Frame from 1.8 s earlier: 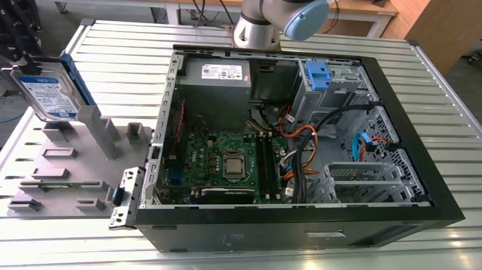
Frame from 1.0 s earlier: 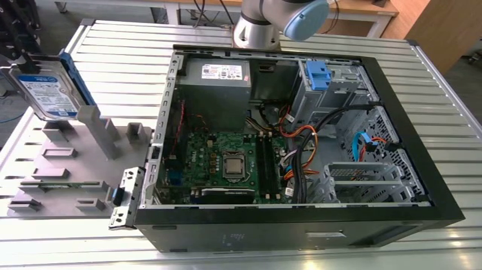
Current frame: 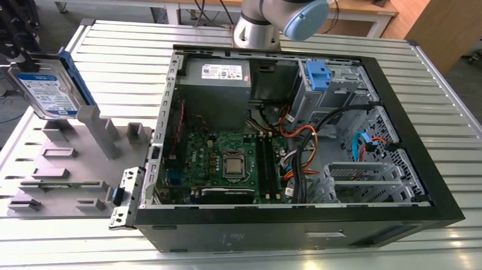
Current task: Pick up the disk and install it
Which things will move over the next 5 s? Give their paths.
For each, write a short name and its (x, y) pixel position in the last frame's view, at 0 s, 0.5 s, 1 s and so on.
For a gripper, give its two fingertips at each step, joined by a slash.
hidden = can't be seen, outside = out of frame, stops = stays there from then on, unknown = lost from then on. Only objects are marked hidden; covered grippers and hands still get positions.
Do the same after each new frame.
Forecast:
hard drive in blue caddy: (51, 88) (51, 87) (51, 87) (50, 85) (49, 83) (48, 82) (47, 80) (46, 78) (43, 74) (39, 69) (34, 61)
gripper: (43, 70)/(36, 80) (43, 70)/(37, 80) (43, 69)/(36, 80) (41, 67)/(34, 77) (39, 65)/(32, 75) (38, 63)/(31, 73) (38, 63)/(31, 73) (36, 60)/(29, 70) (33, 55)/(25, 65) (28, 49)/(20, 59) (22, 41)/(14, 51)

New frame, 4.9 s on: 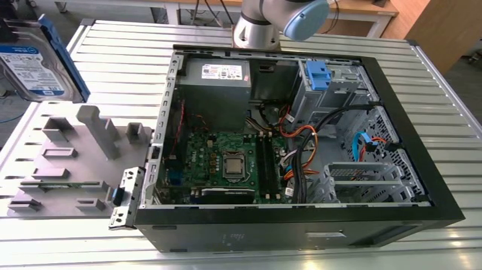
hard drive in blue caddy: (35, 63) (30, 55) (24, 46) (19, 35) (16, 30) (12, 24) (9, 18) (13, 18) (18, 18) (25, 18) (37, 19)
gripper: (23, 42)/(15, 53) (17, 33)/(8, 43) (9, 22)/outside outside outside outside outside outside outside outside outside

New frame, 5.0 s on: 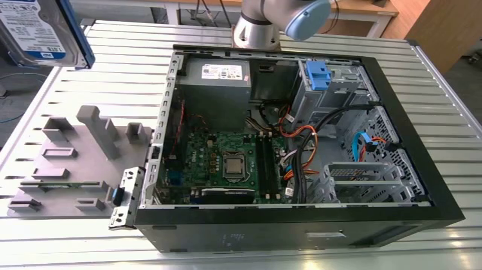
hard drive in blue caddy: (37, 19) (51, 20) (65, 21) (78, 22) (89, 22) (98, 23) (105, 23) (112, 24) (121, 24) (131, 25) (140, 25)
gripper: outside outside outside outside outside outside outside outside/(94, 0) outside/(104, 0) outside/(115, 1) outside/(126, 1)

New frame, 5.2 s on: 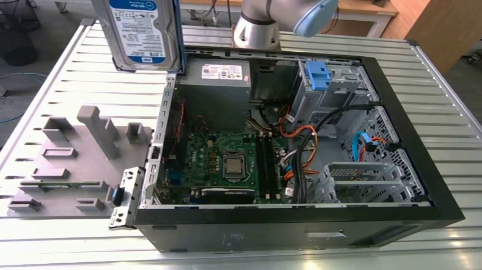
hard drive in blue caddy: (144, 25) (151, 26) (159, 27) (166, 27) (174, 28) (181, 29) (188, 29) (194, 29) (200, 29) (207, 30) (213, 30)
gripper: outside/(130, 1) outside/(141, 2) outside/(150, 2) outside/(158, 2) outside/(166, 2) outside/(174, 3) outside/(181, 3) outside/(188, 3) outside/(196, 3) outside/(203, 4) outside/(210, 4)

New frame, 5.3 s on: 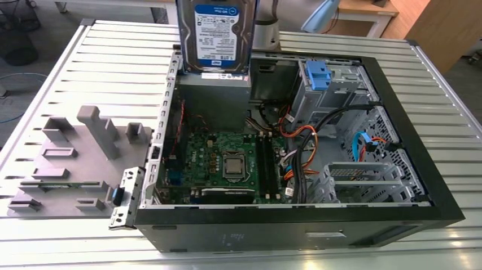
hard drive in blue caddy: (218, 31) (228, 31) (239, 32) (244, 32) (248, 32) (252, 33) (257, 33) (261, 34) (266, 34) (270, 34) (271, 34)
gripper: outside/(216, 4) outside/(227, 5) outside/(237, 5) outside/(246, 6) outside/(248, 6) outside/(252, 6) outside/(258, 6) outside/(264, 6) outside/(270, 7) outside/(275, 7) outside/(275, 7)

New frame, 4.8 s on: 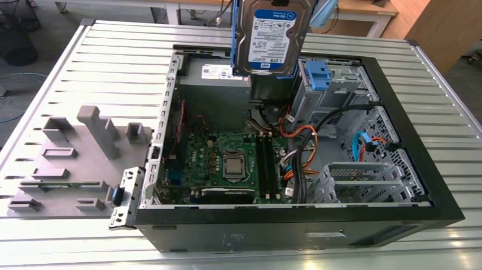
hard drive in blue caddy: (270, 34) (271, 34) (271, 35) (272, 37) (272, 38) (272, 40) (273, 42) (273, 43) (274, 44) stops
gripper: outside/(275, 7) outside/(275, 7) outside/(275, 9) (273, 1)/(276, 10) (274, 2)/(276, 12) (274, 4)/(277, 14) (275, 6)/(277, 16) (275, 7)/(277, 17) (275, 8)/(278, 18) stops

